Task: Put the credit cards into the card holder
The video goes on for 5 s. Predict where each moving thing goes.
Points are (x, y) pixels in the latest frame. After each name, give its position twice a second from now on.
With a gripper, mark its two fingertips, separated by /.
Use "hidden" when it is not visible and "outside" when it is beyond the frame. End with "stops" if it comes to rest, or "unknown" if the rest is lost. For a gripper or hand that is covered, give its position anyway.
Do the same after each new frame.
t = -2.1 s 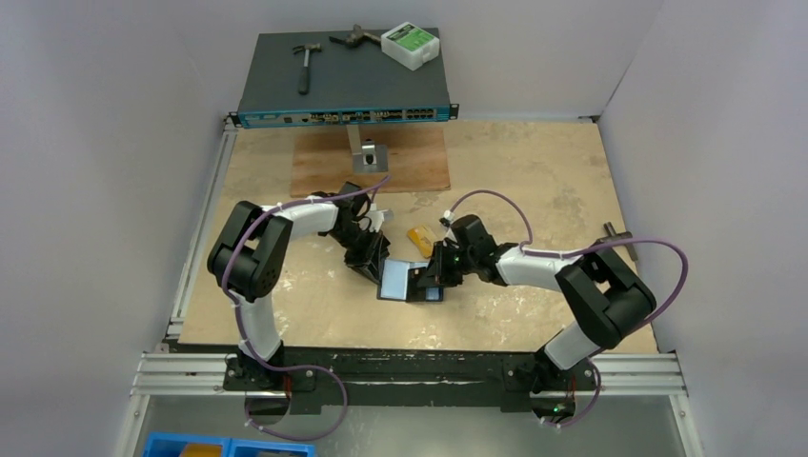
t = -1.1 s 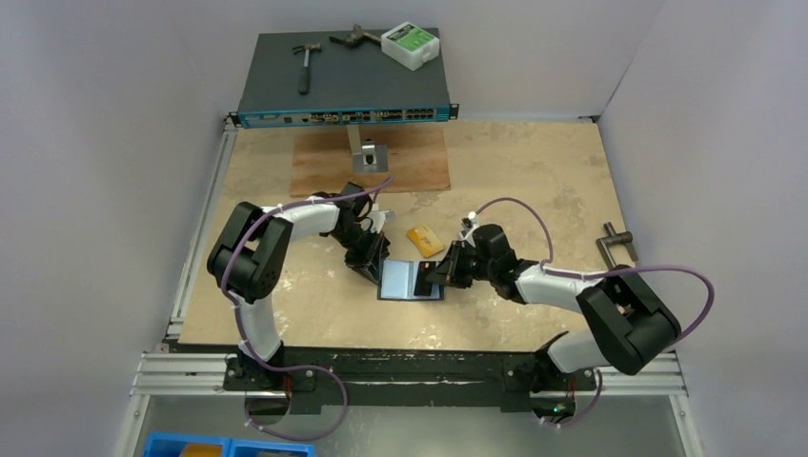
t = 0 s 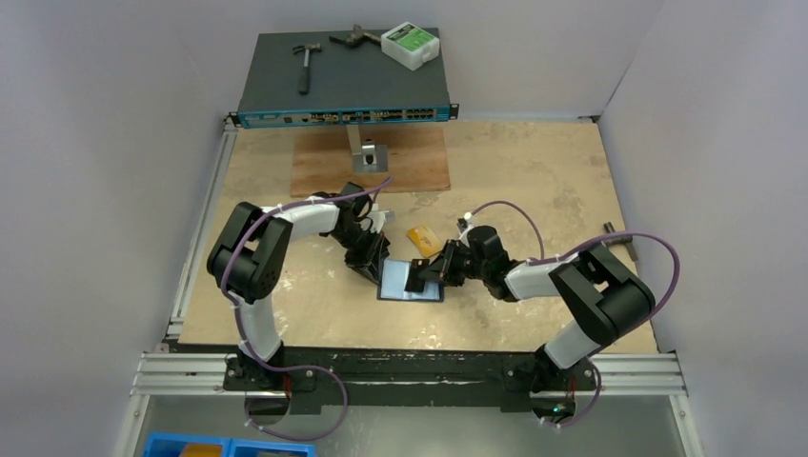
black credit card: (415, 275) (413, 278) (411, 281) (410, 282) (409, 281) (409, 280) (407, 279) (405, 279) (402, 279) (396, 279) (395, 278)
robot's right gripper: (420, 275)/(420, 275) (418, 278)/(418, 279) (414, 282)/(415, 282) (412, 282)/(413, 282) (409, 281)/(412, 282) (399, 280)/(413, 282) (384, 280)/(412, 280) (383, 282)/(412, 280) (383, 289)/(415, 283) (390, 297)/(423, 287) (382, 290)/(413, 282)

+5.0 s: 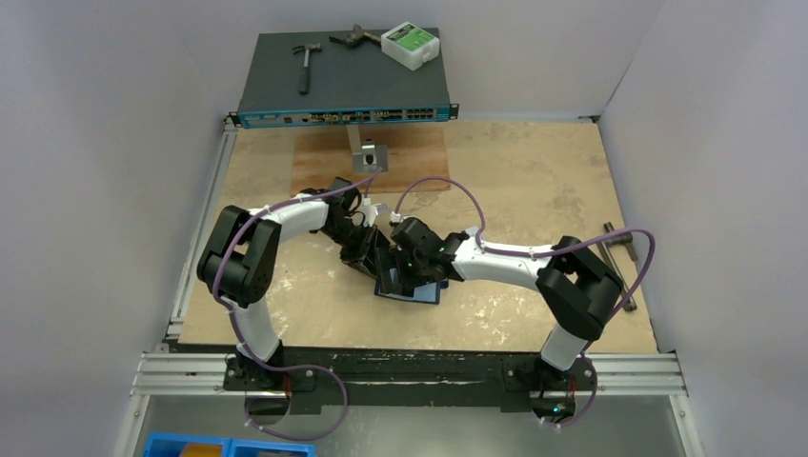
robot's left gripper: (378, 276)/(378, 276) (377, 276)/(378, 276) (377, 276)/(378, 276) (377, 277)/(378, 277) (376, 276)/(377, 276) (376, 276)/(377, 276) (376, 276)/(376, 276) (375, 272)/(375, 272) (356, 279)/(375, 285) (331, 221)/(355, 244) (360, 230)/(366, 249)
robot's right gripper: (382, 290)/(413, 282) (390, 289)/(420, 284) (390, 286)/(418, 282) (385, 286)/(411, 284) (379, 284)/(404, 281) (383, 277)/(408, 275) (383, 279)/(407, 277) (379, 275)/(402, 273) (403, 269)/(428, 269) (427, 223)/(449, 227) (418, 227)/(443, 229)

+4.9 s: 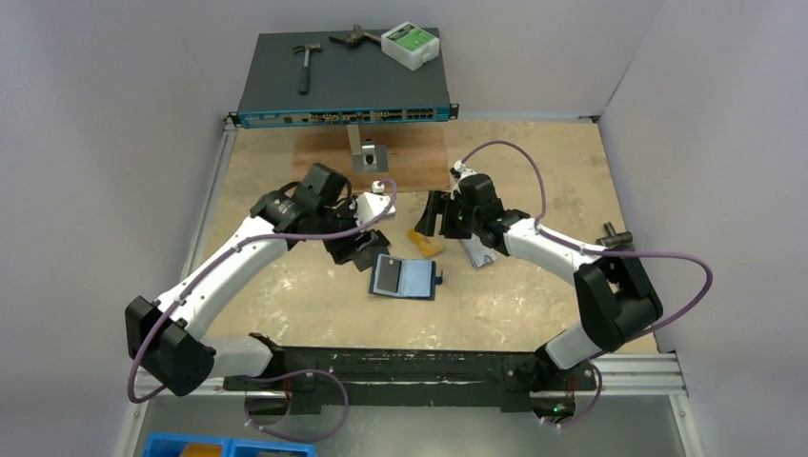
robot's left gripper: (352, 237)/(360, 255) (395, 209)/(400, 234) (409, 203)/(413, 227) (419, 205)/(420, 230) (426, 214)/(422, 239) (433, 206)/(428, 231) (421, 200)/(420, 225) (395, 195)/(399, 220) (373, 206)/(379, 229) (371, 211)/(378, 234) (372, 213)/(379, 235)
robot's right gripper: (418, 228)/(441, 230) (418, 226)/(443, 228) (420, 226)/(440, 228) (426, 222)/(442, 227) (429, 228)/(442, 232) (431, 229)/(442, 233) (433, 230)/(442, 234) (431, 230)/(437, 231) (438, 230)/(439, 230) (445, 232)/(451, 233) (435, 228)/(451, 233)

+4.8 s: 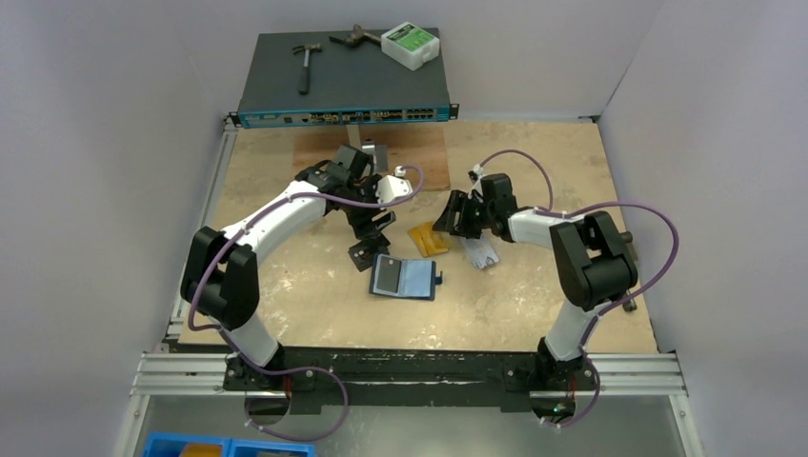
gold credit card: (432, 237) (429, 238) (429, 239) (429, 239) (430, 237) (431, 237) (433, 235) (429, 231) (424, 224) (423, 220) (417, 223)
gold credit card: (425, 240) (425, 240) (425, 240) (425, 240) (425, 240) (425, 240) (427, 238) (426, 233) (422, 225) stops
robot's left gripper: (371, 213)/(378, 235) (393, 211)/(400, 233) (416, 204)/(421, 225) (418, 200)/(420, 222) (417, 209)/(415, 231) (426, 206)/(422, 229) (415, 207)/(417, 228) (400, 218)/(412, 230) (397, 210)/(409, 215) (406, 210)/(409, 212) (411, 212)/(412, 212)
robot's right gripper: (435, 228)/(451, 232) (432, 230)/(447, 234) (434, 237)/(449, 241) (432, 236)/(445, 241) (430, 239)/(443, 243) (440, 242)/(441, 243) (446, 233)/(446, 233) (441, 231)/(442, 231) (432, 228)/(433, 228) (430, 222)/(430, 222) (421, 223)/(422, 223)

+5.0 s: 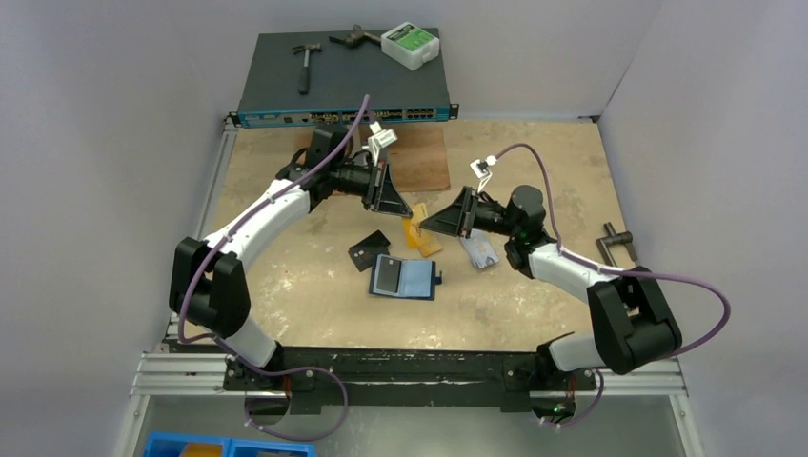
gold credit card: (417, 223) (417, 223) (419, 216) (423, 210) (424, 210) (422, 220) (428, 243) (439, 247) (447, 251) (450, 255) (454, 259)
gold credit card: (417, 223) (417, 223) (419, 216) (422, 210) (423, 210) (420, 212) (420, 216) (422, 203) (424, 205) (427, 220) (430, 235)
robot's left gripper: (412, 212)/(412, 213) (412, 214)/(414, 215) (410, 228)/(413, 230) (415, 227)/(415, 227) (408, 216)/(408, 217) (403, 217)/(403, 217) (407, 205)/(407, 206) (409, 193)/(410, 193) (423, 195)/(423, 195) (413, 249)/(413, 249) (421, 233)/(422, 233)
robot's right gripper: (421, 223)/(422, 222) (414, 220)/(414, 220) (420, 203)/(420, 203) (424, 201)/(424, 200) (425, 203)/(425, 203) (424, 214)/(424, 213) (427, 233)/(427, 233) (434, 251)/(435, 251) (451, 239)/(452, 239) (453, 246)/(453, 246) (454, 249)/(454, 250)

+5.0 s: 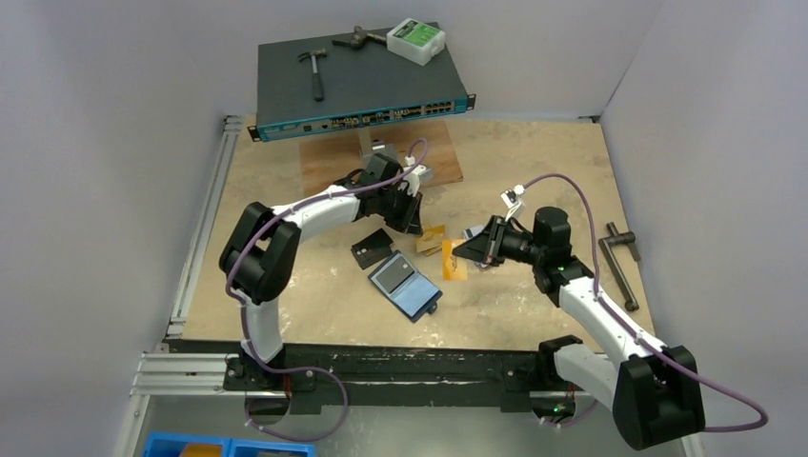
gold credit card: (454, 259) (438, 284) (435, 311) (435, 322) (434, 320) (426, 310) (415, 293) (412, 290) (417, 303) stops
robot's left gripper: (420, 232)/(422, 233) (399, 239)/(412, 246) (379, 269)/(390, 275) (387, 269)/(391, 270) (385, 274)/(389, 275) (386, 270)/(396, 271) (389, 273)/(398, 273) (388, 276)/(396, 277) (389, 279)/(392, 280) (393, 277)/(399, 278) (397, 279)/(398, 279)
robot's right gripper: (454, 250)/(454, 250) (436, 274)/(437, 274) (430, 304)/(430, 304) (432, 312)/(433, 312) (430, 309)/(431, 309) (420, 296)/(421, 296) (410, 281)/(411, 281) (409, 280)/(410, 280) (416, 293)/(417, 294) stops

